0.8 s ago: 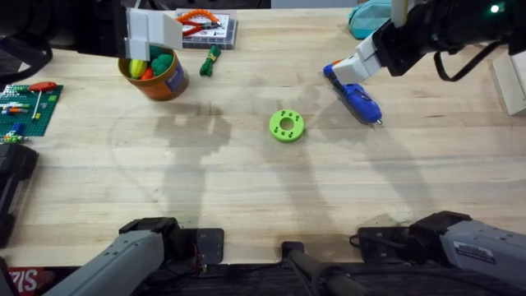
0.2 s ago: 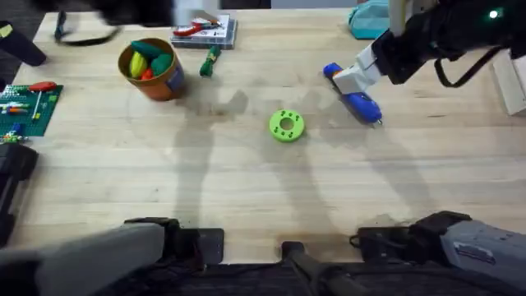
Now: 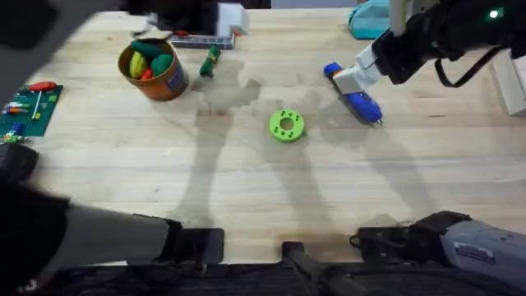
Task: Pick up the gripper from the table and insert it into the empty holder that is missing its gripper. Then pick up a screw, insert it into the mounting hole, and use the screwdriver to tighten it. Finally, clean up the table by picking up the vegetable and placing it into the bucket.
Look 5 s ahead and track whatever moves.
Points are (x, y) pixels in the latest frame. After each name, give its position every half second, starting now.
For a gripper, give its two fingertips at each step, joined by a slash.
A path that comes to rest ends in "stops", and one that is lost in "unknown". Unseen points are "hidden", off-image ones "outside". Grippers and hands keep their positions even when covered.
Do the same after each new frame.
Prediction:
green cord bundle: (210, 61) (210, 61) (210, 61) (212, 61) (174, 62) (136, 62) (139, 60) (145, 59) stops
robot's left gripper: (195, 29)/(234, 29) (202, 51)/(235, 52) (202, 58)/(230, 58) (215, 58)/(215, 58) (196, 17)/(196, 17) (131, 51)/(131, 51) (126, 44)/(130, 42) (121, 55)/(143, 44) (106, 41)/(164, 33) (118, 32)/(179, 31) (118, 32)/(179, 31)
robot's right gripper: (341, 73)/(377, 43) (341, 73)/(377, 43) (341, 73)/(377, 43) (341, 73)/(377, 43) (341, 73)/(377, 43) (341, 73)/(377, 43) (341, 73)/(377, 43) (341, 73)/(377, 43) (349, 64)/(389, 31) (367, 51)/(416, 12) (367, 51)/(416, 12)

